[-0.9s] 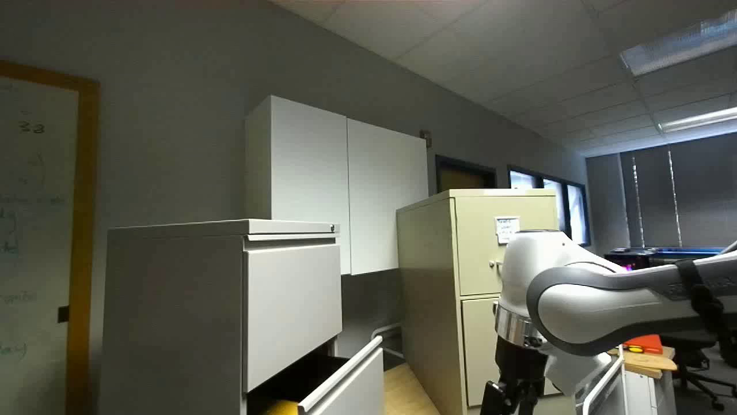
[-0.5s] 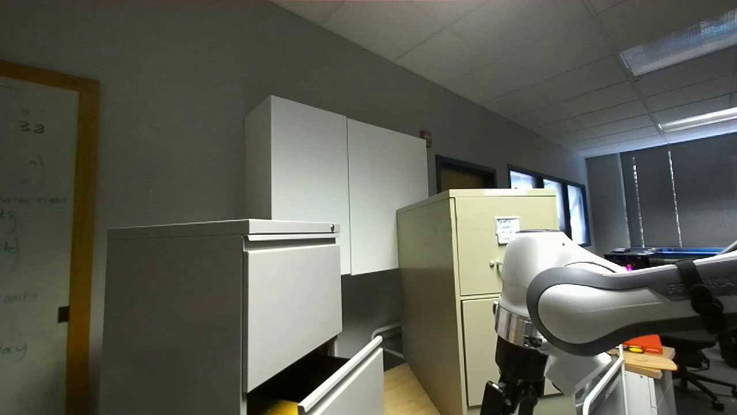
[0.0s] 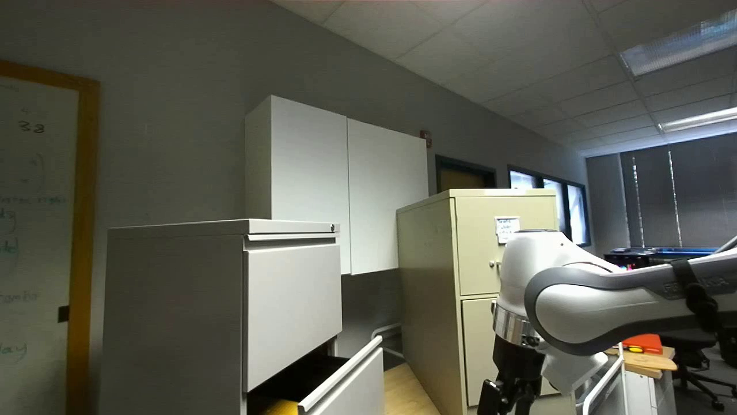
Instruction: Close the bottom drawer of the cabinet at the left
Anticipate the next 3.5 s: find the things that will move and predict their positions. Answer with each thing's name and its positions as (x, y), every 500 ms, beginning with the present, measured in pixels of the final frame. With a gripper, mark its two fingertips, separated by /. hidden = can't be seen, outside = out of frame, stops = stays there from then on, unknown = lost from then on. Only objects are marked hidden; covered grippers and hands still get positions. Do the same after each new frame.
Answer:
gripper: outside (486, 401)/(460, 414) (438, 382)/(429, 385) (397, 374)/(396, 374) (366, 367)/(365, 367) (355, 382)/(354, 382) (344, 379)/(343, 379) (329, 374)/(328, 374)

